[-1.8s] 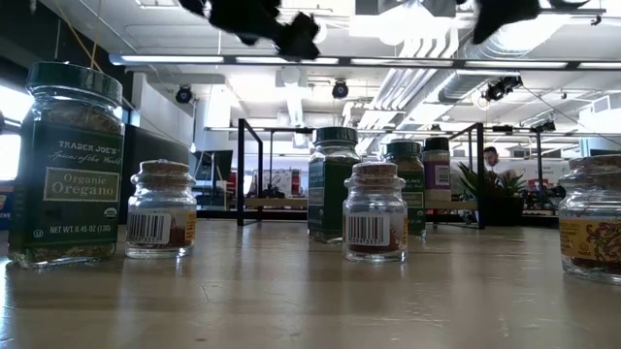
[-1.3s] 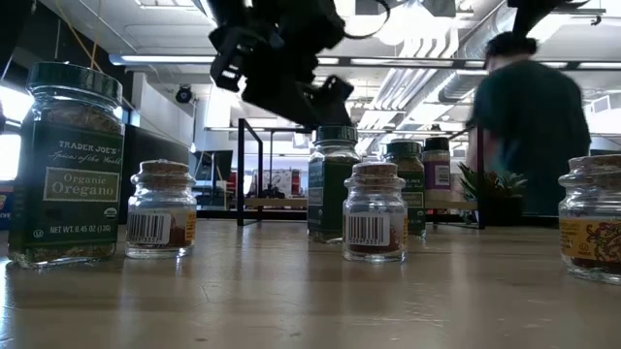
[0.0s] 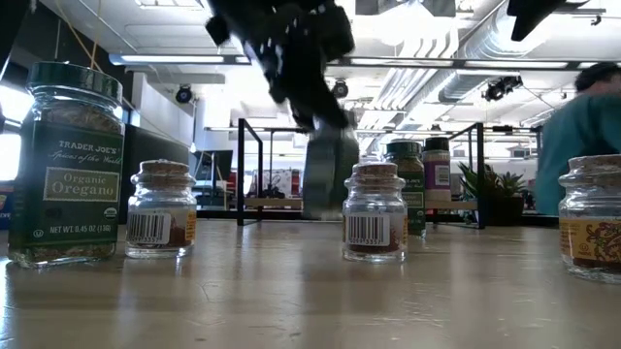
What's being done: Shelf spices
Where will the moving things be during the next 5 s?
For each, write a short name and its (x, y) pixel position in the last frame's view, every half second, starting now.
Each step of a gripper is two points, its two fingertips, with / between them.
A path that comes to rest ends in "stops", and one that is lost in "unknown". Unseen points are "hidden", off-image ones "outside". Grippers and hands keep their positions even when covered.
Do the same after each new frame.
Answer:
green-lidded spice jar: (331, 166) (341, 169) (352, 173) (362, 176) stops
green-lidded spice jar: (404, 189) (404, 189) (404, 189) (404, 189) (404, 189) (404, 189) (404, 189) (404, 189) (404, 189) (388, 165) (369, 136)
robot's left gripper: (347, 139)/(343, 126) (336, 97)/(345, 88) (350, 150)/(358, 146) (356, 161)/(365, 157) (358, 158)/(369, 153) (351, 129)/(361, 122) (377, 51)/(382, 28) (400, 127)/(409, 110) (400, 155)/(412, 149) (404, 164)/(412, 159) (379, 83)/(385, 74)
robot's right gripper: (513, 18)/(516, 41) (489, 25)/(497, 41) (489, 24)/(504, 43) (487, 30)/(503, 48) (489, 30)/(505, 48) outside/(484, 22) outside/(503, 8) outside/(517, 1) outside/(515, 2) stops

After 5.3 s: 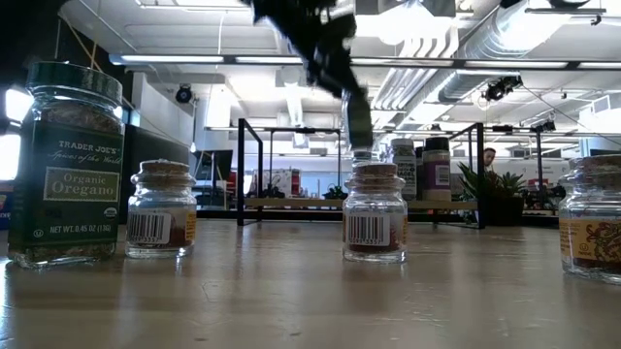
green-lidded spice jar: (357, 118) (359, 163) (361, 171) stops
robot's left gripper: (354, 102)/(360, 98) (357, 134)/(363, 134) (363, 141)/(368, 143) (349, 122)/(353, 123) (340, 173)/(342, 173) (349, 177)/(350, 177) (340, 161)/(341, 161) (371, 169)/(371, 169) (363, 165)/(363, 165) (373, 153)/(373, 153) (373, 152)/(373, 152)
robot's right gripper: outside/(503, 5) outside/(506, 15) stops

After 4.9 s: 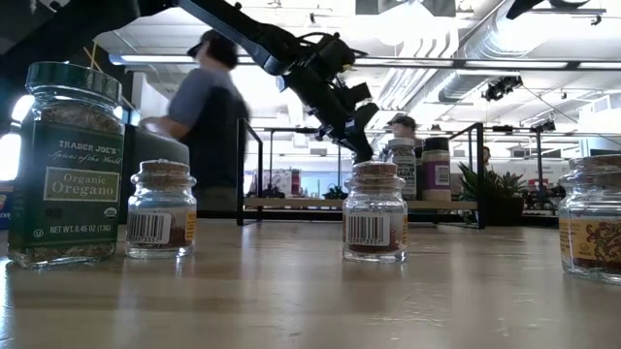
green organic oregano jar: (69, 165) (69, 165) (69, 165) (69, 165) (69, 165) (69, 165) (69, 165) (69, 165) (69, 165) (94, 159) (68, 215)
small corked glass jar: (161, 209) (161, 209) (161, 209) (161, 209) (161, 209) (161, 209) (161, 209) (161, 209) (161, 209) (182, 209) (212, 208)
robot's left gripper: (370, 155)/(370, 155) (370, 121)/(370, 121) (249, 15)/(249, 15) (122, 20)/outside (97, 14)/outside (110, 54)/(133, 16) (89, 75)/(109, 49) (82, 114)/(109, 93) (70, 121)/(99, 98) (53, 94)/(62, 82) outside
robot's right gripper: outside/(510, 18) outside/(508, 17) outside/(492, 7) outside/(488, 7) outside/(495, 12) (492, 2)/(504, 17) (497, 9)/(508, 22) (493, 19)/(505, 30) (492, 20)/(504, 31) (492, 20)/(504, 30) (481, 16)/(495, 26)

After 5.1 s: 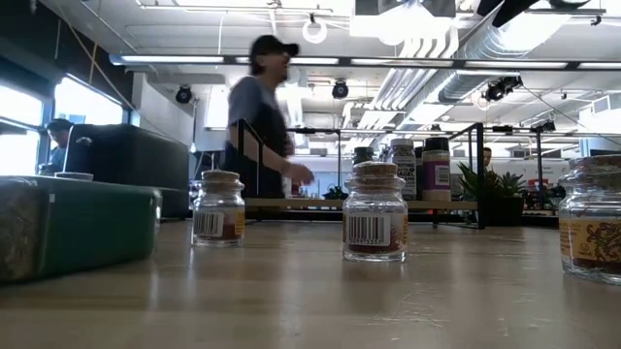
green-lidded spice jar: hidden hidden hidden hidden hidden hidden hidden hidden (368, 136) (362, 161) (362, 168)
robot's left gripper: outside outside outside (34, 3)/outside outside outside outside outside outside outside outside
robot's right gripper: (481, 16)/(495, 26) (487, 15)/(499, 26) outside outside outside outside outside (413, 28)/(415, 45) (364, 127)/(366, 129) (362, 147)/(361, 146) (368, 148)/(367, 145)

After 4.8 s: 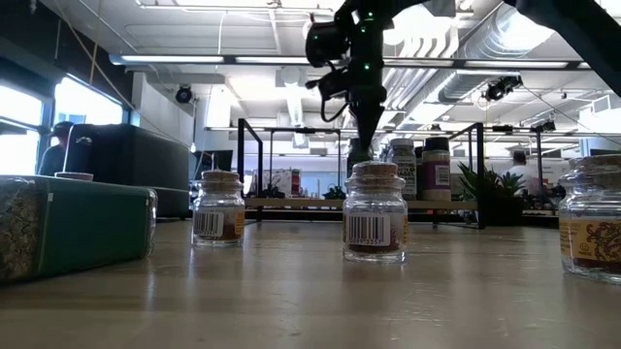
green organic oregano jar: (56, 229) (56, 229) (56, 229) (56, 229) (56, 229) (56, 229) (56, 229) (56, 229) (56, 229) (56, 229) (72, 228)
robot's right gripper: (364, 148)/(363, 146) (374, 148)/(374, 143) (374, 122)/(373, 119) (358, 145)/(356, 147) (361, 179)/(361, 179) (358, 178)/(358, 178) (319, 82)/(319, 82) outside (395, 9)/(395, 10) outside outside

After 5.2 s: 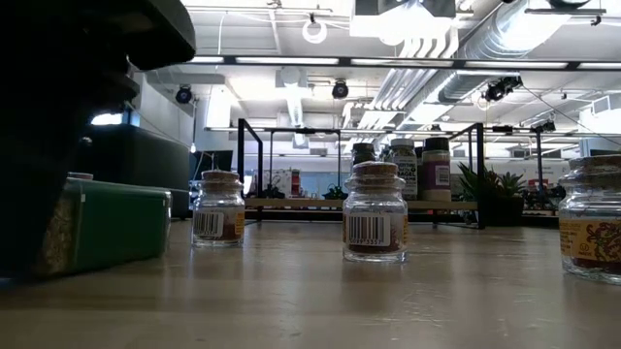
green organic oregano jar: (82, 227) (116, 118) (150, 10) (253, 16) (298, 90) (316, 163) (323, 174) (330, 185) stops
robot's left gripper: outside/(23, 276) outside outside outside (271, 63)/(307, 49) (278, 116)/(326, 104) (281, 97)/(322, 65) (319, 65)/(317, 38) (332, 133)/(324, 122) (335, 161)/(319, 154) (334, 165)/(326, 159)

